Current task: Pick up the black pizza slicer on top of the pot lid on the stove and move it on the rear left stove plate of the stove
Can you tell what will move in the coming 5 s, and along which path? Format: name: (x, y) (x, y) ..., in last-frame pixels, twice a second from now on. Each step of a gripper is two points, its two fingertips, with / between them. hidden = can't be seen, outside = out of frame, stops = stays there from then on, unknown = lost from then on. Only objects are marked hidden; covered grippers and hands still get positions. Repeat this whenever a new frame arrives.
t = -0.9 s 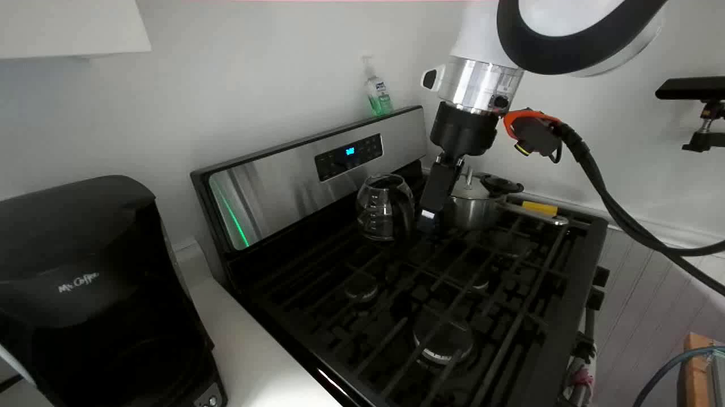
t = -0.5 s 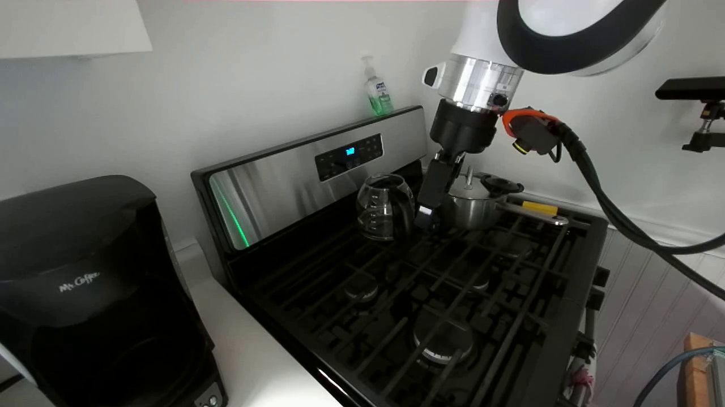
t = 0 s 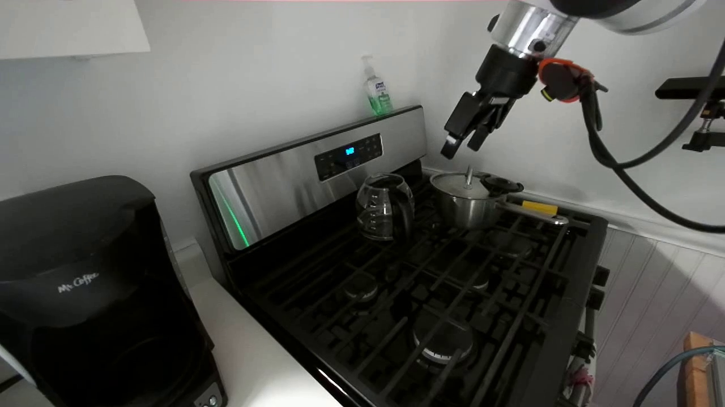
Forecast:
gripper: (470, 150)/(446, 157) (527, 143)/(497, 147) (530, 151)/(498, 153) (536, 169)/(504, 159) (545, 178)/(510, 168) (543, 182)/(505, 171) (530, 182)/(494, 172) (514, 192)/(481, 183) (508, 196)/(483, 190) (501, 195)/(490, 192) (505, 192)/(494, 190)

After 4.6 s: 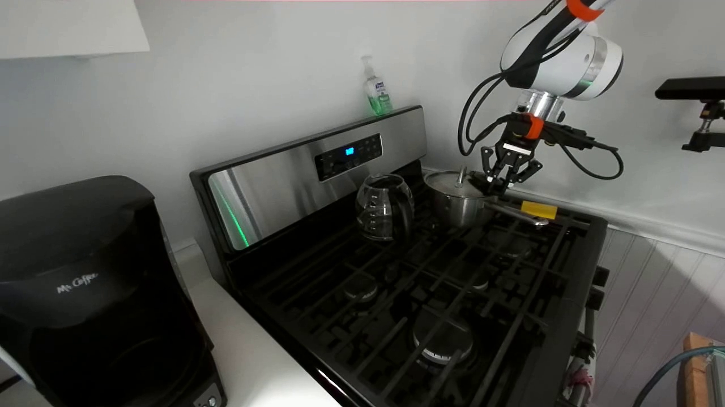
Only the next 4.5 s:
black pizza slicer: (488, 184) (488, 193) (487, 202) (486, 213) (471, 255) (430, 264) (393, 252) (362, 252) (311, 265) (289, 285)
gripper: (500, 195)/(490, 192) (508, 194)/(497, 192) (511, 211)/(501, 213) (513, 223)/(506, 228) (503, 253)/(500, 260) (466, 270)/(468, 279) (420, 243)/(419, 249) (391, 255)/(388, 261) (334, 272)/(326, 277) (314, 293)/(305, 298)

